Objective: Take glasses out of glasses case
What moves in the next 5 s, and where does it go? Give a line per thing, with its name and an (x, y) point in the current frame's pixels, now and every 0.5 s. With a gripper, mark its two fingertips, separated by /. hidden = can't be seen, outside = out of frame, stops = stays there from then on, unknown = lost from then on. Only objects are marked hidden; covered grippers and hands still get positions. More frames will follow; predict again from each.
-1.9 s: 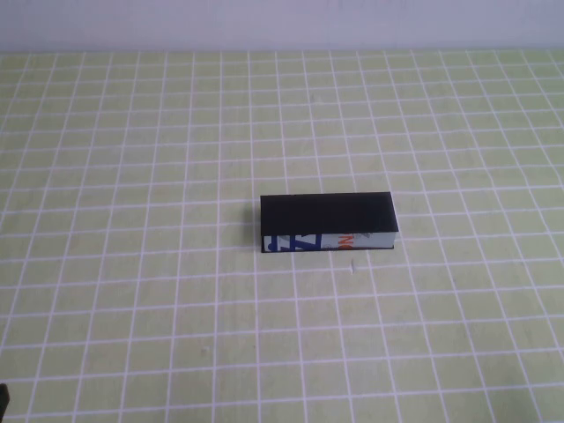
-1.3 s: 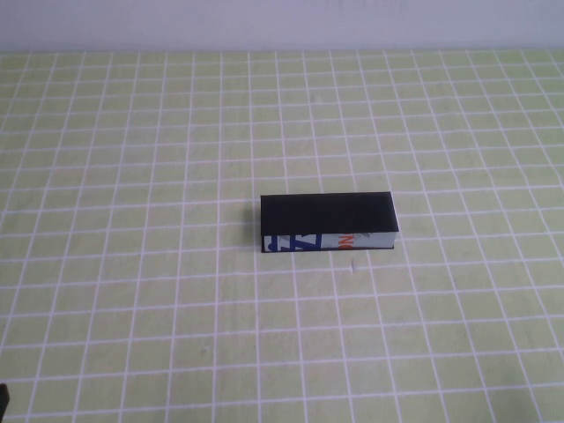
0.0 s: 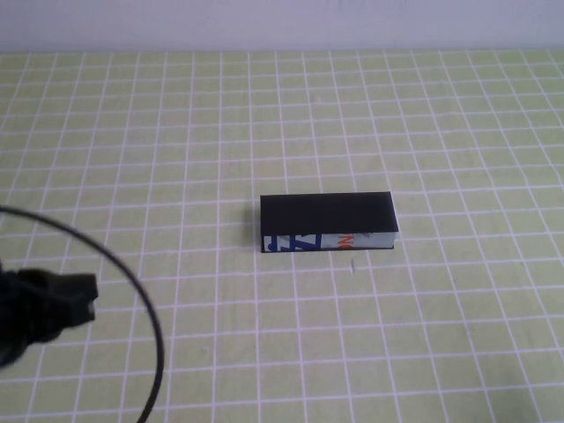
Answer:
black glasses case with printed side: (328, 222) (328, 222) (328, 222) (327, 223) (327, 223) (327, 223) (327, 223) (327, 223) (325, 223) (322, 217) (320, 213)
robot's left gripper: (85, 290)/(85, 290) (237, 182)/(237, 182) (278, 181)/(278, 181) (269, 195)/(269, 195) (267, 196)/(267, 196) (267, 195)/(267, 195) (267, 196)/(267, 196) (267, 196)/(267, 196) (267, 196)/(267, 196) (267, 192)/(267, 192) (261, 178)/(261, 178)
robot's right gripper: outside outside outside outside outside (366, 252)/(366, 252) (335, 235)/(340, 223) (330, 244)/(337, 215) (330, 240)/(335, 216) (330, 222)/(331, 217) (323, 204)/(324, 202)

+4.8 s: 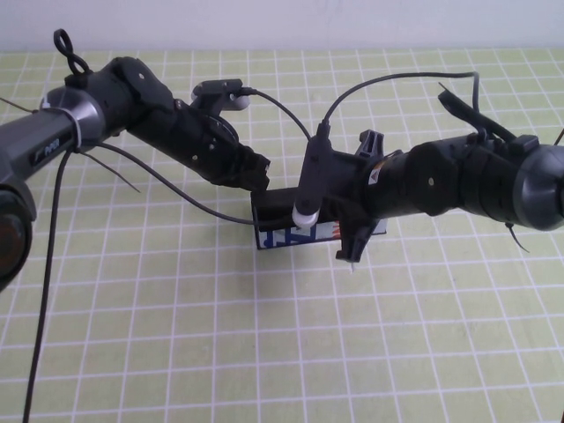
black glasses case with printed side: (320, 213) (319, 212) (318, 211) (318, 211) (317, 211) (317, 212) (317, 213) (317, 205) (319, 193) stops
robot's left gripper: (266, 189)/(266, 189) (234, 138)/(234, 138) (261, 233)/(261, 233) (267, 219)/(267, 219) (268, 209)/(268, 209) (271, 210)/(271, 210) (271, 208)/(271, 208) (271, 208)/(271, 208) (271, 208)/(271, 208) (271, 208)/(271, 208) (272, 194)/(272, 194)
robot's right gripper: (324, 207)/(325, 205) (323, 203)/(323, 201) (323, 203)/(323, 201) (323, 203)/(323, 201) (322, 203)/(322, 201) (320, 203)/(321, 201) (300, 228)/(303, 225) (308, 176)/(308, 176) (322, 177)/(322, 177) (309, 166)/(310, 166) (312, 215)/(315, 199)

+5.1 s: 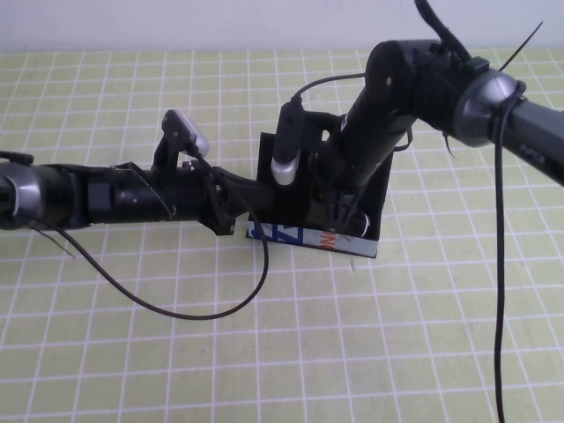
black-framed glasses: (318, 218) (320, 215) (320, 197) (401, 231) (465, 264) (463, 286) (462, 308) (461, 322) stops
robot's left gripper: (272, 195)/(272, 195) (271, 197)/(271, 197) (271, 194)/(271, 194) (264, 145)/(264, 145) (264, 141)/(264, 141) (263, 142)/(263, 142) (223, 117)/(223, 117) (80, 178)/(80, 178) (39, 313)/(39, 313) (22, 358)/(22, 358) (22, 358)/(22, 358)
robot's right gripper: (312, 217)/(315, 199) (315, 224)/(317, 207) (314, 209)/(315, 205) (398, 148)/(401, 145) (460, 282)/(465, 282) (446, 314)/(463, 314) (476, 307)/(491, 306) outside outside outside outside

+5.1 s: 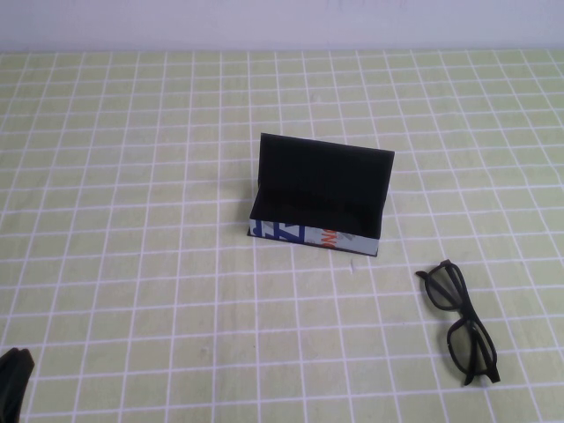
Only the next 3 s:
robot's left gripper: (22, 358)/(22, 358) (21, 358)/(21, 358) (21, 358)/(21, 358) (13, 358)/(13, 358) outside outside outside

